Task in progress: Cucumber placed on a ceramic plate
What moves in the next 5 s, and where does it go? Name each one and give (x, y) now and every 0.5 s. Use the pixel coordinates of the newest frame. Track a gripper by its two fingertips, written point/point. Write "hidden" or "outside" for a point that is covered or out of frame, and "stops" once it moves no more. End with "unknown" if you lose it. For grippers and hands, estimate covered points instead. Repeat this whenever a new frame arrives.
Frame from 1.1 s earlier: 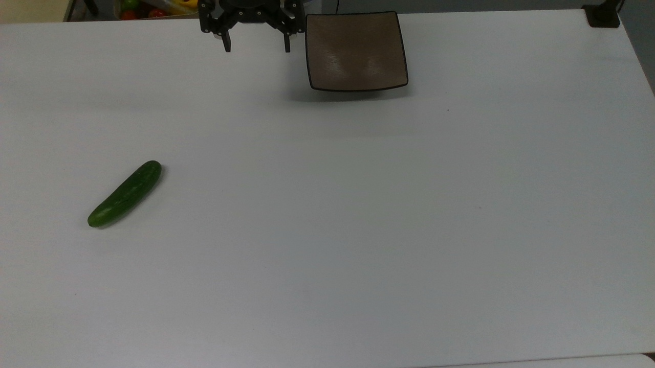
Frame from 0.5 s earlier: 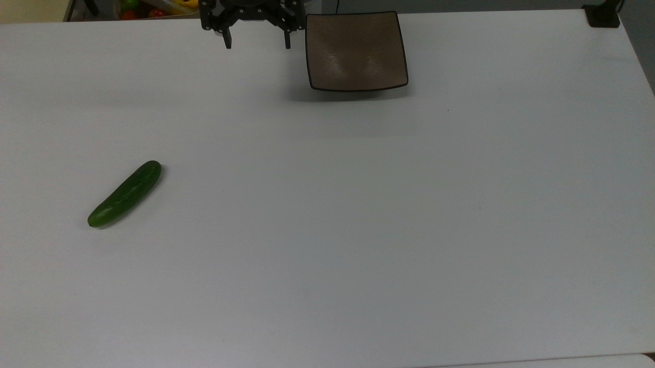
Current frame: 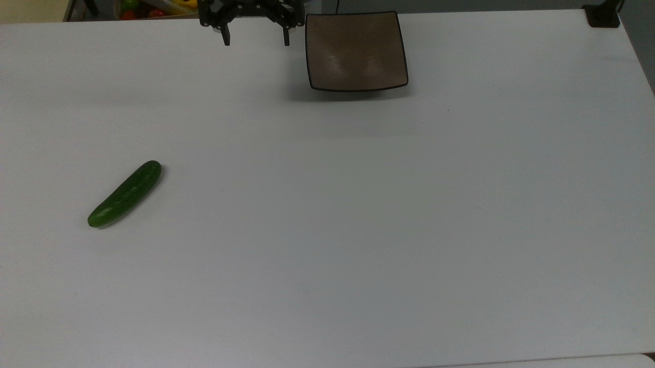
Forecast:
gripper: (230, 41)/(284, 41) (210, 28)/(264, 30) (177, 33)/(231, 39) (159, 52)/(210, 62) (163, 66)/(211, 81) (165, 75)/(211, 91) (168, 87)/(213, 106) (176, 96)/(217, 117) (170, 134)/(206, 158) (120, 160)/(148, 188) (119, 171)/(147, 198)

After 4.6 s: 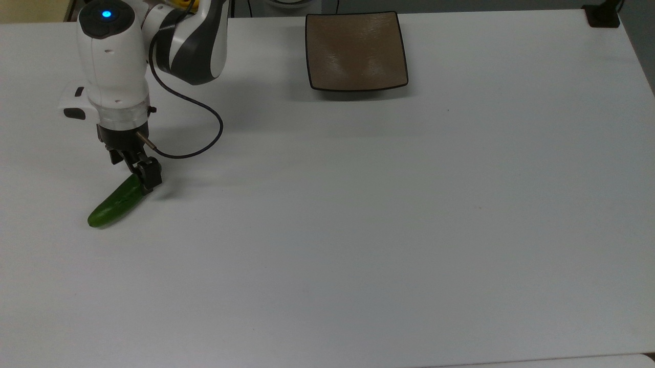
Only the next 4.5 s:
green cucumber: (127, 194) (127, 194) (124, 194) (126, 188) (160, 160) (247, 105) (317, 59) (351, 48) stops
gripper: (119, 164)/(147, 192) (120, 173)/(147, 199) (126, 183)/(141, 196) (123, 184)/(138, 197) (157, 148)/(176, 158) (245, 90)/(267, 94) (302, 30)/(324, 28) (337, 33)/(358, 28) (327, 40)/(368, 32) (290, 73)/(341, 74)

